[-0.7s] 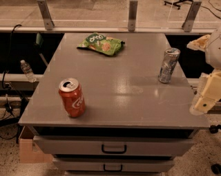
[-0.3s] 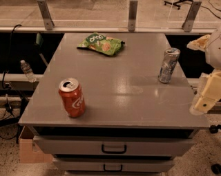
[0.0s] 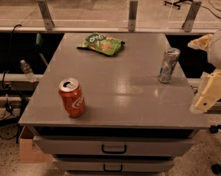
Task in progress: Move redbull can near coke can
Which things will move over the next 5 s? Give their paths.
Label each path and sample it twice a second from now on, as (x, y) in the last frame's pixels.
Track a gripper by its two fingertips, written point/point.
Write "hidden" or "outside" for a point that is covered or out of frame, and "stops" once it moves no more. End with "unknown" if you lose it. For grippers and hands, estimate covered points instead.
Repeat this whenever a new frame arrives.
silver and blue Red Bull can: (169, 66) (169, 66) (169, 66) (169, 66) (168, 64) (167, 60) (166, 56) (150, 64) (127, 69) (105, 71) (93, 72)
robot gripper: (194, 110)/(189, 45) (190, 96)/(192, 41) (181, 85)/(186, 44) (170, 77)/(175, 49) (164, 72)/(169, 55) (161, 66)/(166, 56) (160, 62)/(164, 53) (145, 70)/(149, 60) (123, 76)/(126, 65) (102, 80)/(105, 67) (90, 82)/(93, 69)

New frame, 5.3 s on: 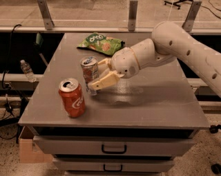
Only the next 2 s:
silver and blue Red Bull can: (91, 75) (92, 82) (93, 85) (93, 87) (93, 88)
robot gripper: (89, 86)/(91, 71) (92, 93)/(92, 76) (100, 95)/(97, 72) (112, 95)/(102, 64) (123, 95)/(108, 55)

